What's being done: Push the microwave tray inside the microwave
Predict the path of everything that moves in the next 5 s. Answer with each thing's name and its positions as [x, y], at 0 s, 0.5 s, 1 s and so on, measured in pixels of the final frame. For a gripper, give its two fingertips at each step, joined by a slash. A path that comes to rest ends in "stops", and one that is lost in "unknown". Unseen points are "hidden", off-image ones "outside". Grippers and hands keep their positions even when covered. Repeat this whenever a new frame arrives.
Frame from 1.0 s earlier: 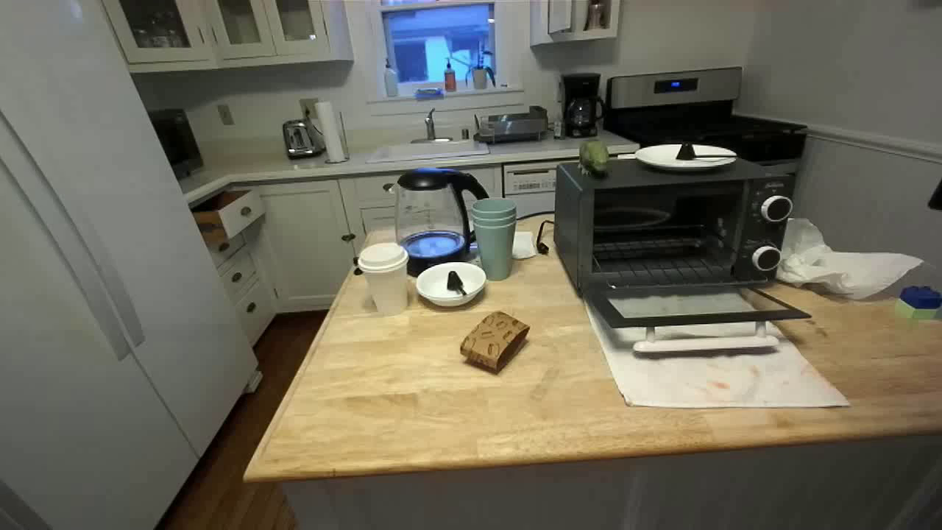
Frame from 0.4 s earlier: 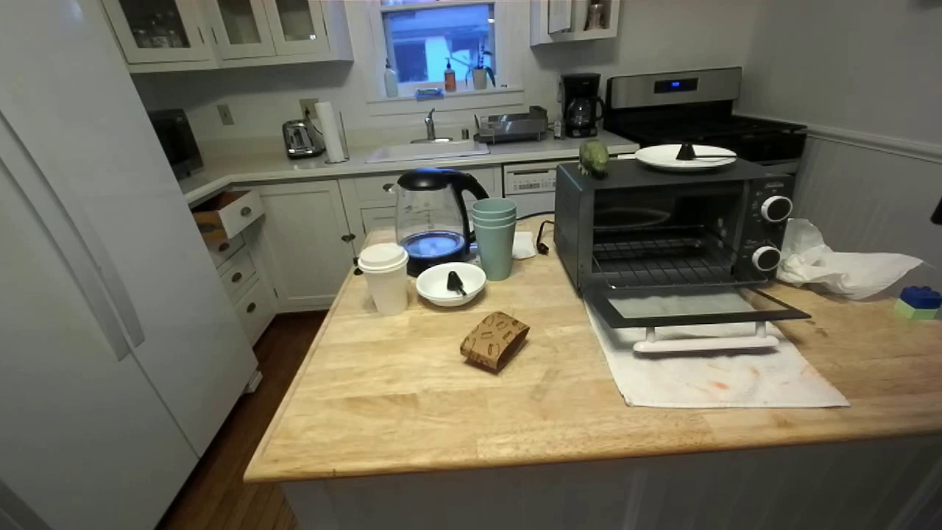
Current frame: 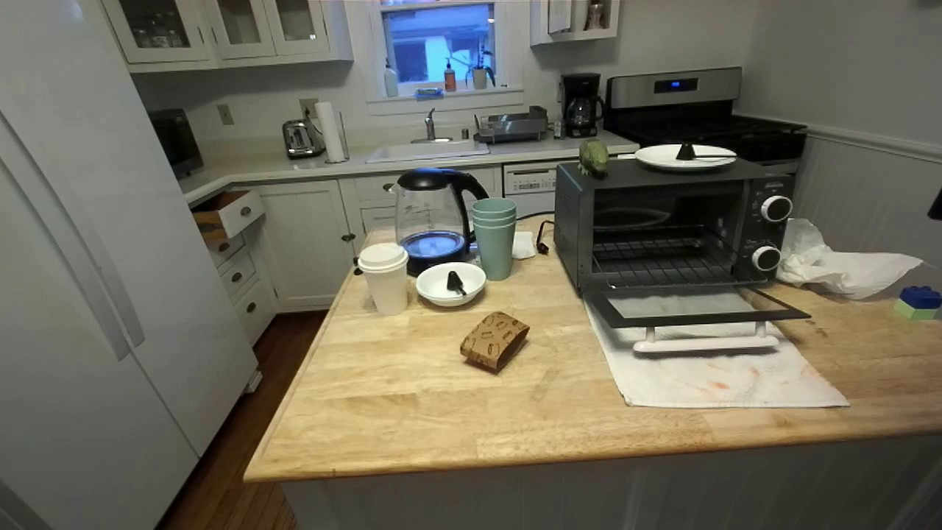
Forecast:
wire oven tray: [658, 264] [658, 264] [658, 264] [658, 264] [658, 264] [657, 263] [656, 257] [654, 252] [651, 248] [649, 244] [648, 240]
gripper: outside [857, 238]/[817, 255] [787, 283]/[742, 289] [733, 301]/[720, 302] [713, 299]/[713, 299] [707, 296]/[707, 296] [694, 295]/[694, 295] [687, 276]/[687, 276] [671, 269]/[671, 269] stops

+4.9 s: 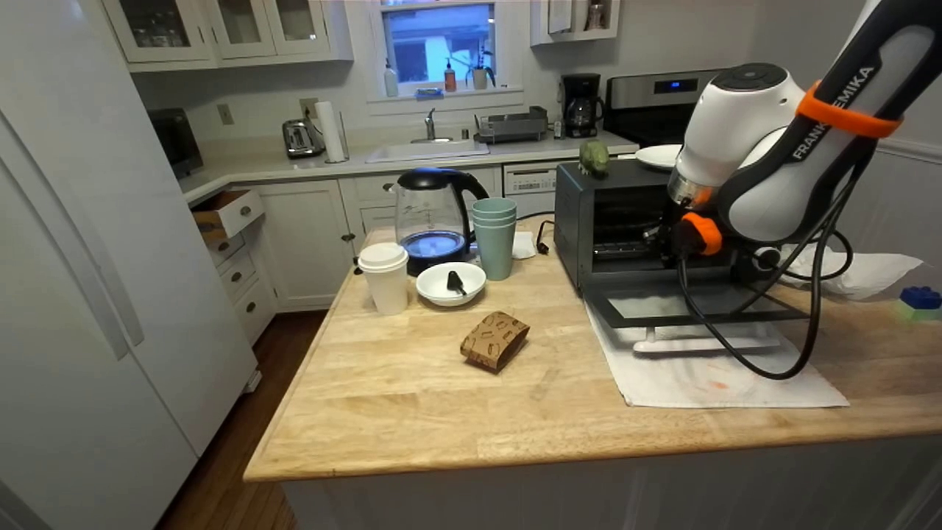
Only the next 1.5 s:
gripper: [668, 263]/[667, 263] [662, 280]/[661, 280] [671, 280]/[670, 280] [720, 241]/[704, 244]

